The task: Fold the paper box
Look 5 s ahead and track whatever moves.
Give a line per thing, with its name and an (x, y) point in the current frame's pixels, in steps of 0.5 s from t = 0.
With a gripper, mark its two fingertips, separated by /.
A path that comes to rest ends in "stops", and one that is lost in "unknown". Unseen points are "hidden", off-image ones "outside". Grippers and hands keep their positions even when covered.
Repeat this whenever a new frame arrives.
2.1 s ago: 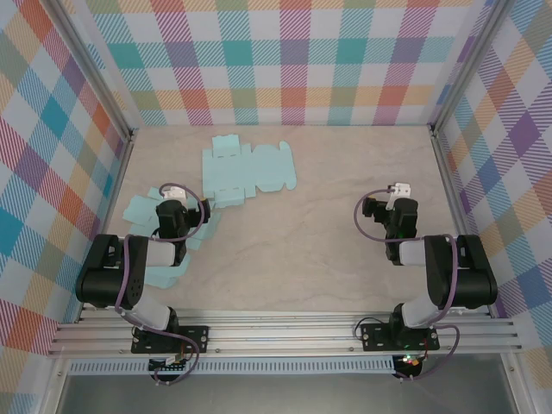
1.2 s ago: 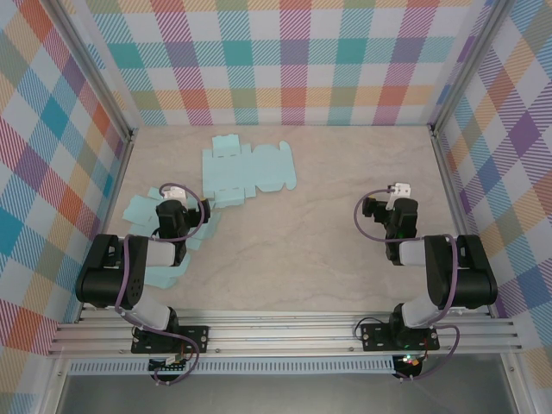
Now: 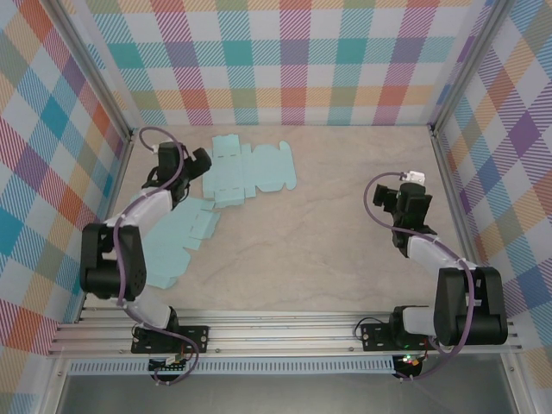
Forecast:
light blue paper box blank: (244, 170) (244, 170) (244, 170) (247, 168) (250, 167) (253, 165) (256, 163) (260, 153) (269, 147) (279, 162) (288, 178)
robot's left gripper: (176, 171)/(201, 157) (195, 184)/(214, 169) (203, 189)/(217, 176) (207, 188)/(216, 179) (216, 187)/(219, 185) (215, 195)/(223, 187) (224, 193)/(230, 187) (231, 175)/(231, 175) (279, 159)/(279, 159) (268, 152)/(268, 152) (267, 154)/(267, 154)
robot's right gripper: (385, 187)/(416, 194) (386, 187)/(417, 194) (386, 187)/(417, 194) (386, 187)/(417, 194) (386, 186)/(417, 194) (387, 185)/(418, 192) (386, 185)/(417, 192) (381, 184)/(412, 190) (375, 184)/(405, 187) (364, 177)/(391, 174) (344, 201)/(367, 184)

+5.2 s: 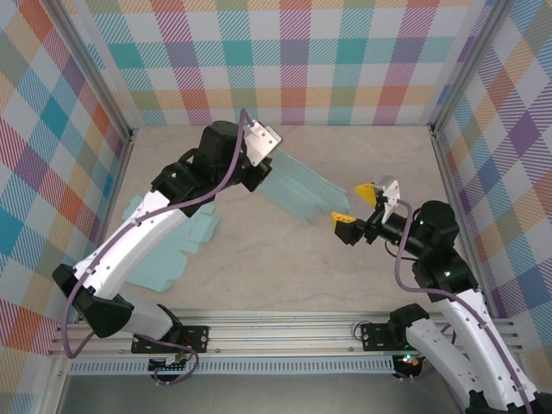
light blue paper box blank: (292, 184) (288, 185) (284, 186) (285, 184) (286, 186) (286, 195) (282, 204) (278, 212) (283, 214) (290, 215) (295, 217)
robot's left gripper: (267, 155)/(267, 155) (265, 155)/(265, 155) (264, 154)/(264, 155) (262, 148)/(262, 148) (264, 150)/(264, 150) (233, 137)/(252, 163) (253, 156)/(259, 188) (261, 159)/(263, 175) (266, 170)/(266, 170) (278, 178)/(279, 178) (279, 186)/(279, 186)
robot's right gripper: (332, 212)/(355, 189) (320, 213)/(341, 193) (324, 211)/(336, 201) (324, 210)/(334, 202) (327, 201)/(328, 200) (329, 206)/(329, 206) (318, 213)/(318, 213) (315, 212)/(315, 212) (324, 203)/(324, 203) (332, 190)/(340, 188) (339, 169)/(353, 172)

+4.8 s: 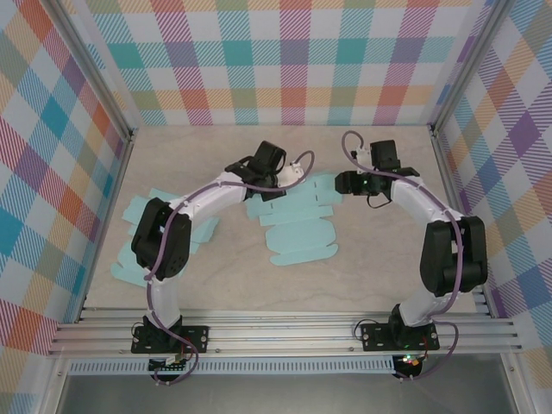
light blue paper box blank: (295, 215) (296, 216) (299, 206) stops
robot's left gripper: (279, 182)/(279, 182) (280, 182)/(280, 182) (279, 176)/(279, 176) (281, 170)/(281, 170) (284, 176)/(284, 176) stops
robot's right gripper: (338, 184)/(351, 184) (331, 149)/(341, 154) (318, 158)/(327, 164) (313, 167)/(320, 172) (311, 171)/(317, 175) (334, 186)/(343, 191) (334, 202)/(345, 208) (330, 197)/(338, 203) (329, 195)/(333, 198) (320, 190)/(323, 193) (319, 190)/(324, 194)

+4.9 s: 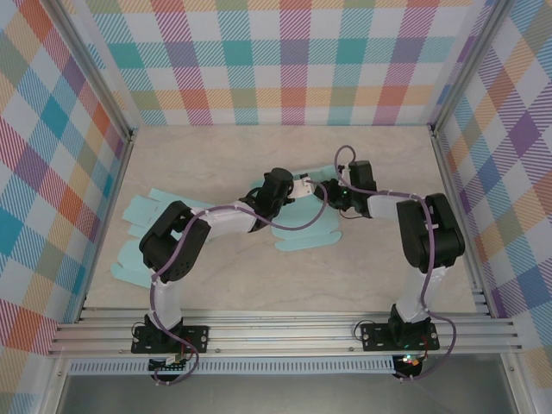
robot's right gripper: (315, 192)/(319, 195) (351, 182)/(358, 187) (365, 174)/(369, 179) (346, 176)/(351, 180) (343, 182)/(351, 188) (346, 167)/(353, 173) (341, 176)/(347, 182) (336, 183)/(343, 188) (331, 194)/(340, 198) (325, 196)/(334, 199) (324, 189)/(335, 191)

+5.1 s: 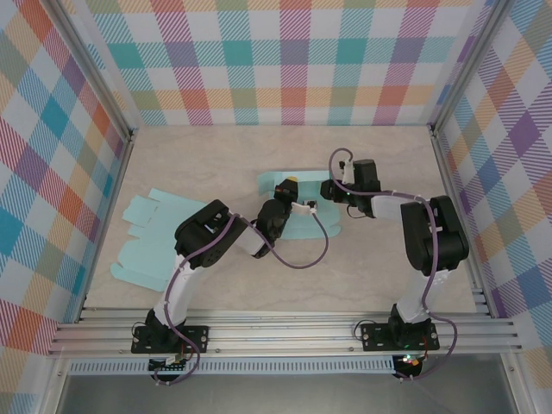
light blue paper box blank: (300, 203) (301, 202) (305, 197) (311, 199) (310, 205) (306, 210) (303, 211) (300, 212) stops
robot's left gripper: (294, 179)/(294, 179) (294, 179)/(294, 179) (295, 167)/(298, 183) (234, 144)/(270, 154) (231, 189)/(261, 182) (246, 196)/(274, 189) (255, 192)/(281, 183) (248, 216)/(262, 208) (264, 212)/(273, 206) (269, 201)/(272, 199) (274, 201)/(274, 201)
robot's right gripper: (322, 188)/(332, 189) (324, 183)/(331, 183) (331, 181)/(332, 181) (338, 182)/(339, 182) (338, 189)/(339, 189) (331, 194)/(332, 194) (329, 194)/(330, 195) (330, 197)/(331, 197) (329, 199)/(330, 199) stops

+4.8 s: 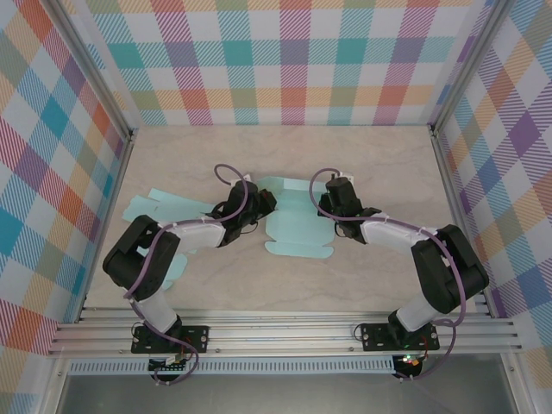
robot's left gripper: (273, 198)/(273, 198) (279, 199)/(283, 197) (271, 197)/(276, 195) (220, 181)/(228, 178) (244, 188)/(249, 187) (262, 203)/(265, 203) (267, 205)/(276, 207) (268, 204)/(275, 208) (270, 197)/(280, 204) (273, 191)/(279, 196) (269, 185)/(270, 185)
robot's right gripper: (326, 199)/(327, 199) (326, 203)/(327, 203) (325, 204)/(326, 204) (324, 204)/(326, 204) (323, 204)/(324, 204) (322, 202)/(323, 202) (322, 202)/(323, 202) (322, 202)/(323, 202) (321, 202)/(322, 202) (319, 203)/(320, 203) (314, 198)/(315, 198)

